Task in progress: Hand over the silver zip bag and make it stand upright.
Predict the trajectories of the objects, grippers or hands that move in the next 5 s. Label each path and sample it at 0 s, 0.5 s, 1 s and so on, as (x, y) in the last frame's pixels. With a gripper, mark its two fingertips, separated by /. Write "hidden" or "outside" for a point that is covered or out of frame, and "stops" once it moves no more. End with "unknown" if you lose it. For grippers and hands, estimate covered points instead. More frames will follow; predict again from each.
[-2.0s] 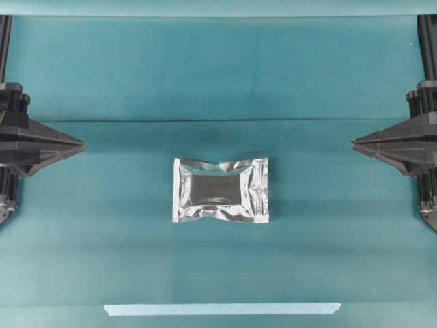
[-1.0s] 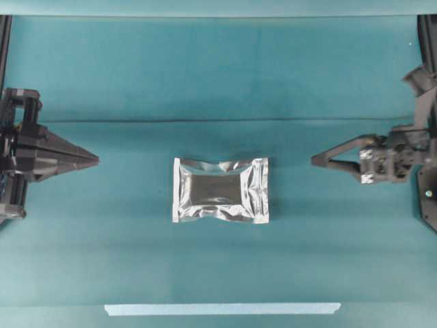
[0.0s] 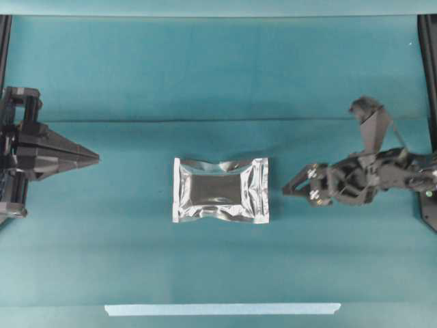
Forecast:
silver zip bag: (221, 190) (221, 190) (221, 190) (221, 190) (220, 190) (220, 190) (220, 189) (218, 187) (223, 186) (228, 186) (230, 179)
robot's left gripper: (100, 157)/(100, 157) (100, 157)/(100, 157) (100, 155)/(100, 155) (100, 153)/(100, 153) (100, 153)/(100, 153) (100, 148)/(100, 148) (100, 149)/(100, 149) (103, 144)/(103, 144) (107, 143)/(107, 143) (115, 145)/(115, 145) (133, 147)/(133, 147)
robot's right gripper: (281, 188)/(305, 188) (266, 184)/(293, 186) (251, 184)/(280, 186) (236, 185)/(266, 187) (238, 181)/(261, 183) (253, 185)/(257, 185) (254, 185)/(257, 185) (249, 175)/(252, 175) (243, 169)/(246, 168) (237, 173)/(239, 170) (232, 164)/(234, 160)

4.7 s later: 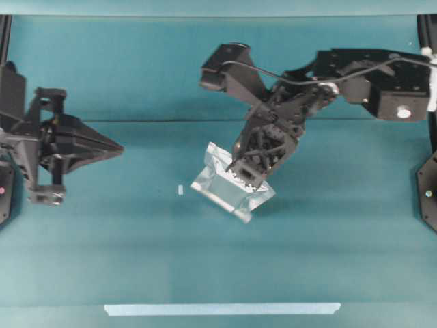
silver zip bag: (231, 183) (230, 176) (230, 173) (228, 173) (224, 176) (225, 176) stops
robot's left gripper: (126, 148)/(126, 148) (137, 144)/(137, 145) (151, 141)/(152, 188) (161, 148)/(161, 196) (166, 147)/(167, 194) (167, 147)/(168, 194) (167, 148)/(168, 194) (179, 150)/(180, 196) (190, 155)/(192, 199) (200, 158)/(204, 199) (212, 151)/(218, 191)
robot's right gripper: (235, 167)/(237, 163) (231, 162)/(233, 157) (231, 161)/(232, 155) (229, 159)/(228, 153) (224, 165)/(224, 160) (224, 167)/(223, 161) (226, 165)/(225, 159) (229, 165)/(228, 160) (226, 166)/(225, 160) (225, 168)/(224, 162) (226, 170)/(225, 164)

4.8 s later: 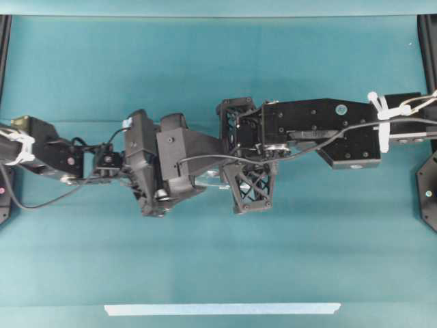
robot's left gripper: (206, 151)/(212, 190) (221, 152)/(228, 191) (232, 160)/(238, 199) (233, 171)/(235, 185) (233, 173)/(235, 186) stops
robot's right gripper: (226, 169)/(225, 164) (226, 170)/(225, 165) (226, 171)/(225, 165) (227, 169)/(226, 164) (227, 169)/(226, 164) (226, 170)/(225, 164) (228, 191)/(224, 143) (229, 187)/(227, 137) (250, 179)/(253, 128) (264, 178)/(267, 127) (278, 176)/(280, 124)

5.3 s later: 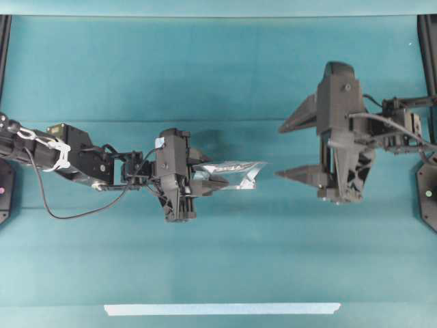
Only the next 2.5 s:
robot's right gripper: (280, 176)/(282, 125) (284, 186)/(285, 135) stops

